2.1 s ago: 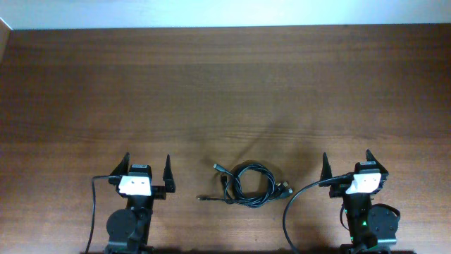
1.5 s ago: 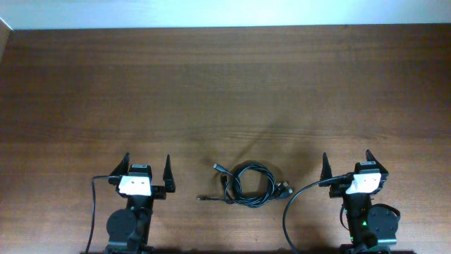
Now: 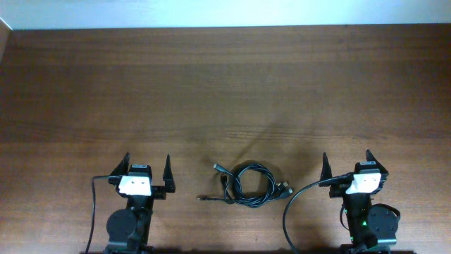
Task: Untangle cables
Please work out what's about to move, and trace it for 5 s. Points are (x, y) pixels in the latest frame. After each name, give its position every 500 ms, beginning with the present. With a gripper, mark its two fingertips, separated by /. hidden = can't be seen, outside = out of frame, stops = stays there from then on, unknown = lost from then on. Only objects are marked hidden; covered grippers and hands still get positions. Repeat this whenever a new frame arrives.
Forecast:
black coiled cable bundle: (250, 186) (250, 186) (250, 186) (250, 186) (250, 186) (251, 185) (256, 179) (261, 173) (264, 163) (277, 144) (296, 153)
robot's left gripper: (130, 153)/(168, 155) (130, 153)/(168, 155) (140, 154)/(177, 160) (164, 146)/(196, 165) (202, 158)/(225, 183) (210, 172)/(234, 193) (210, 183)/(236, 201) (229, 192)/(229, 192) (246, 165)/(246, 165) (266, 153)/(266, 153) (295, 152)/(295, 152)
robot's right gripper: (326, 154)/(365, 151) (326, 154)/(365, 151) (326, 154)/(365, 151) (326, 154)/(365, 151) (326, 154)/(365, 151) (326, 154)/(365, 151) (326, 154)/(365, 151) (326, 154)/(365, 151) (326, 154)/(365, 151) (329, 148)/(370, 145) (322, 197)/(363, 175)

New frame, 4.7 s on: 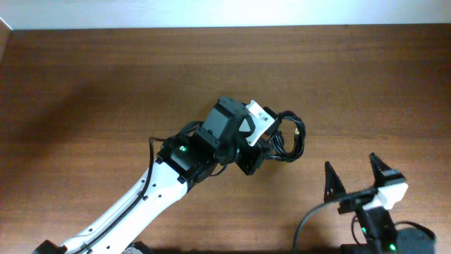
black coiled cable bundle: (286, 138) (302, 162) (303, 181) (307, 206) (309, 214) (309, 214) (311, 220) (314, 213) (315, 198) (311, 167) (312, 174)
robot's left gripper: (272, 149)/(272, 149) (295, 172)/(295, 172) (273, 184)/(273, 184) (283, 210)/(283, 210) (286, 206)/(286, 206) (286, 205)/(286, 205) (292, 212)/(292, 212) (297, 206)/(297, 206) (301, 170)/(301, 170) (290, 149)/(290, 149) (299, 169)/(299, 169)
robot's right gripper: (328, 163)/(368, 155) (310, 211)/(343, 184) (310, 211)/(342, 185) (307, 216)/(336, 188) (305, 221)/(328, 195) (305, 221)/(326, 196) (304, 222)/(328, 194) (318, 206)/(319, 205) (322, 200)/(323, 199) (305, 216)/(330, 192) (306, 217)/(328, 192)

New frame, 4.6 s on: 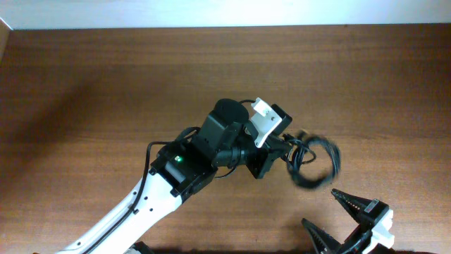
black coiled cable bundle: (311, 160) (312, 177) (313, 194) (315, 205) (318, 189) (317, 172) (278, 138) (291, 159) (303, 181) (323, 185) (323, 194)
robot's left gripper: (290, 148)/(290, 148) (299, 177)/(299, 177) (300, 191)/(300, 191) (306, 199)/(306, 199) (317, 171)/(317, 171) (310, 163)/(310, 163) (273, 133)/(273, 133) (297, 167)/(297, 167) (297, 172)/(297, 172) (315, 182)/(315, 182) (302, 210)/(302, 210)
robot's right gripper: (304, 218)/(330, 191) (308, 214)/(328, 192) (310, 212)/(330, 192) (318, 204)/(318, 204) (315, 208)/(315, 208) (299, 228)/(329, 191) (297, 231)/(326, 193) (300, 225)/(332, 190) (308, 210)/(339, 183) (309, 204)/(335, 181) (310, 203)/(334, 182)

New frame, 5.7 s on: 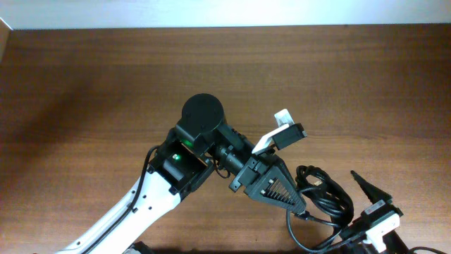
black coiled cable bundle: (323, 203) (317, 201) (312, 187) (327, 203) (327, 203) (327, 203) (327, 203) (327, 203) (320, 190) (300, 156) (284, 127)
robot's left gripper: (302, 211)/(302, 211) (302, 205)/(302, 205) (272, 151)/(272, 151) (263, 126)/(253, 150) (260, 137)/(255, 156) (219, 140)/(245, 141) (213, 142)/(240, 145) (211, 146)/(239, 148) (211, 148)/(238, 150) (220, 151)/(243, 159) (246, 150)/(270, 160)
robot's right gripper: (322, 188)/(350, 171) (326, 189)/(330, 186) (332, 187)/(337, 184) (340, 182)/(344, 181) (310, 184)/(339, 174) (302, 190)/(332, 196) (303, 187)/(334, 206) (304, 180)/(326, 195) (312, 192)/(318, 197) (278, 147)/(280, 148) (277, 111)/(277, 113)

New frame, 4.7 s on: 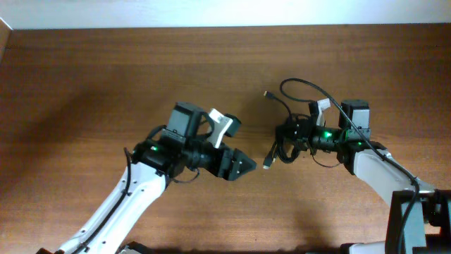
black coiled cable bundle: (288, 137) (281, 118) (267, 118) (259, 124) (268, 127) (266, 125) (261, 122) (265, 128) (278, 155) (285, 172) (287, 168)
robot's left gripper: (236, 155)/(255, 166) (255, 149)/(283, 162) (250, 136)/(281, 147) (258, 134)/(262, 136) (273, 149)/(277, 152) (264, 152)/(266, 155) (257, 141)/(260, 144) (259, 144)/(261, 148) (263, 177)/(264, 181) (273, 195)/(273, 200) (288, 201)/(288, 205)
robot's right gripper: (277, 128)/(278, 130) (278, 103)/(277, 105) (261, 100)/(260, 102) (245, 112)/(245, 114) (272, 109)/(269, 123) (299, 92)/(294, 104) (307, 77)/(310, 95) (316, 95)/(342, 101) (303, 181)/(327, 154) (290, 203)/(299, 172) (289, 186)/(298, 158)

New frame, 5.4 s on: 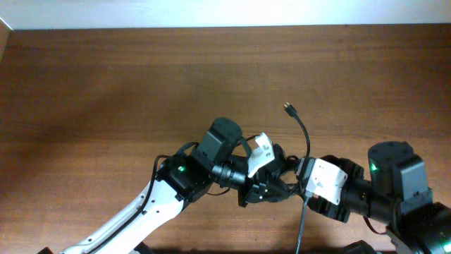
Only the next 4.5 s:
black coiled cable bundle: (289, 166) (293, 185) (293, 196) (291, 184) (289, 167) (283, 167) (273, 162) (276, 164) (282, 171) (276, 174)
robot's left gripper: (288, 194)/(289, 198) (290, 199)/(290, 202) (290, 208)/(290, 212) (254, 163)/(271, 189) (255, 142)/(278, 174) (270, 158)/(271, 159) (260, 155)/(261, 156) (262, 158)/(263, 159) (274, 163)/(275, 164) (262, 154)/(263, 155)
robot's right gripper: (295, 189)/(303, 164) (291, 198)/(297, 165) (294, 176)/(294, 175) (305, 164)/(305, 163) (307, 149)/(307, 149) (298, 167)/(304, 162) (295, 172)/(309, 161) (300, 163)/(313, 151) (307, 159)/(307, 159) (294, 177)/(294, 177)

